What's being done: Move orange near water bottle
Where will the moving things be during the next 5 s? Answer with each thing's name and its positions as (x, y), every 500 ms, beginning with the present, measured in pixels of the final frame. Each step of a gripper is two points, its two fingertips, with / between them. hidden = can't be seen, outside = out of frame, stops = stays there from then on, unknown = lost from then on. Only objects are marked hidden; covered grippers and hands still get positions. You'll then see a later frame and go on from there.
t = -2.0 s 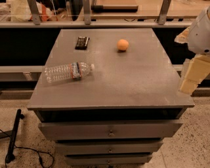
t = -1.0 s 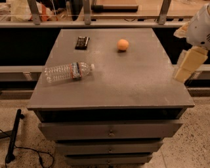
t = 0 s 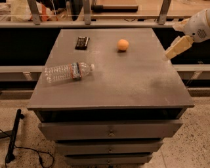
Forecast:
robot gripper with yellow fingers: (164, 59)/(173, 27) (162, 59)/(172, 28) (155, 60)/(171, 31) (145, 58)/(169, 34) (138, 53)/(167, 32) (133, 51)/(160, 35) (128, 51)/(154, 36) (122, 53)/(146, 35) (119, 54)/(142, 35) (117, 54)/(138, 35) (116, 53)/(134, 36)

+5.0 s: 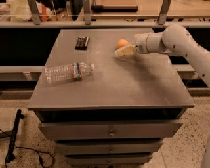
orange: (123, 45) (123, 45) (122, 42) (119, 41) (112, 43) (107, 51) (99, 62) (98, 63) (98, 63) (98, 63) (99, 62)
robot gripper with yellow fingers: (116, 53)/(134, 36) (118, 50)/(127, 39) (118, 47)/(123, 38) (115, 46)/(119, 36) (111, 49)/(112, 37) (106, 57)/(107, 45) (97, 67)/(100, 56) (96, 69)/(99, 58) (95, 69)/(98, 58) (95, 70)/(99, 56) (97, 71)/(102, 52)

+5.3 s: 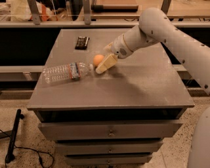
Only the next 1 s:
robot gripper with yellow fingers: (97, 72)/(104, 49) (106, 72)/(110, 45) (116, 69)/(116, 42)

